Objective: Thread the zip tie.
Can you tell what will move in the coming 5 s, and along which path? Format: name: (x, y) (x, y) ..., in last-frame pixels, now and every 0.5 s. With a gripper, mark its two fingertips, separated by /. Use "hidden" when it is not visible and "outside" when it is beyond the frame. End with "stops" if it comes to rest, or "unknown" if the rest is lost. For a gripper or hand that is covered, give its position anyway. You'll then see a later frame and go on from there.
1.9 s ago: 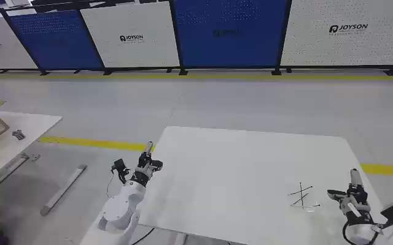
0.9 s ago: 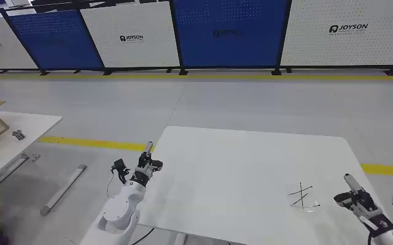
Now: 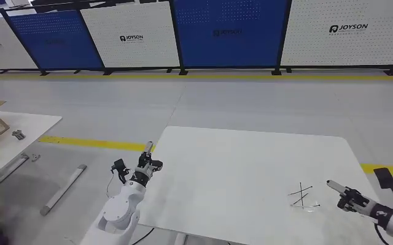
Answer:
robot's right gripper: (328, 182)/(340, 200) (320, 197)/(332, 205) (320, 197)/(331, 205) (310, 195)/(328, 205) (308, 197)/(327, 206) (306, 203)/(325, 211) (312, 202)/(328, 212) (315, 202)/(324, 208) (315, 202)/(323, 207) stops

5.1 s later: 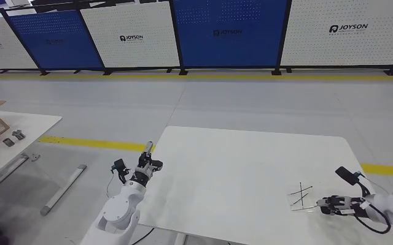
black zip tie: (306, 208) (307, 207) (310, 204) (314, 201) (319, 186) (305, 186) (299, 187) (293, 180) (278, 168) (277, 162) (270, 160)
robot's right gripper: (316, 203)/(320, 206) (318, 204)/(318, 204) (325, 200)/(325, 200) (325, 200)/(325, 200) (336, 186)/(336, 186) (327, 181)/(327, 181) (312, 185)/(312, 185) (310, 174)/(310, 174) (291, 166)/(292, 166) (291, 157)/(291, 157) (280, 156)/(280, 156)

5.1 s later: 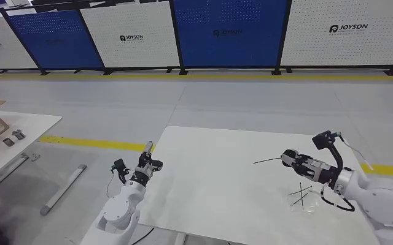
black zip tie: (268, 160) (268, 160) (260, 154) (246, 165) (240, 169) (233, 175) stops
robot's left gripper: (158, 161)/(151, 140) (187, 175)/(187, 152) (193, 183)/(192, 155) (206, 181)/(199, 150) (214, 186)/(206, 153) (221, 189)/(214, 155) (229, 189)/(221, 154) (231, 189)/(222, 153) (232, 188)/(222, 153) (233, 174)/(232, 169) (231, 172)/(231, 169)
robot's right gripper: (280, 156)/(280, 156) (280, 156)/(280, 156) (273, 149)/(274, 149) (254, 159)/(254, 159) (244, 165)/(245, 165) (237, 171)/(237, 170) stops

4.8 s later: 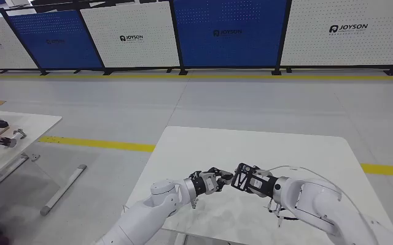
robot's left gripper: (233, 172)/(233, 172) (233, 189)/(226, 162) (233, 180)/(229, 162) (231, 189)/(221, 154) (238, 202)/(228, 162) (238, 203)/(227, 162) (237, 194)/(225, 156) (241, 186)/(234, 165) (240, 179)/(237, 170) (239, 175)/(239, 175) (236, 171)/(236, 171)
robot's right gripper: (236, 173)/(236, 172) (236, 173)/(236, 172) (236, 173)/(236, 172) (237, 173)/(237, 173) (236, 173)/(236, 173) (236, 173)/(236, 173) (236, 173)/(236, 173) (236, 173)/(236, 173) (236, 173)/(236, 173) (236, 174)/(236, 174) (234, 190)/(249, 155)

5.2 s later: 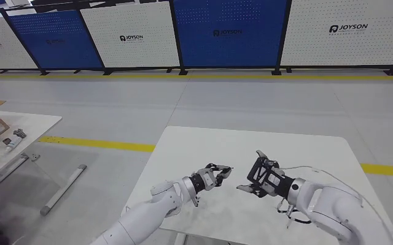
robot's left gripper: (231, 166)/(231, 166) (230, 168)/(230, 168) (224, 166)/(224, 166) (221, 164)/(221, 164) (225, 169)/(225, 169) (227, 167)/(227, 167) (227, 166)/(227, 166) (230, 170)/(230, 170) (233, 172)/(233, 172) (233, 172)/(233, 172) (232, 174)/(232, 168)
robot's right gripper: (237, 188)/(259, 152) (241, 189)/(263, 156) (245, 185)/(259, 169) (245, 183)/(256, 171) (247, 179)/(252, 178) (237, 187)/(247, 182) (242, 183)/(249, 181) (239, 180)/(242, 181) stops

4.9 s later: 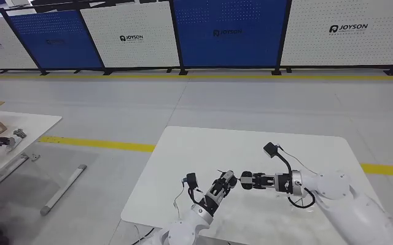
robot's left gripper: (232, 172)/(233, 170) (234, 186)/(236, 169) (232, 180)/(229, 162) (229, 176)/(225, 160) (229, 178)/(225, 163) (233, 176)/(233, 171) (234, 179)/(234, 175) (231, 185)/(232, 175) (234, 180)/(234, 176) stops

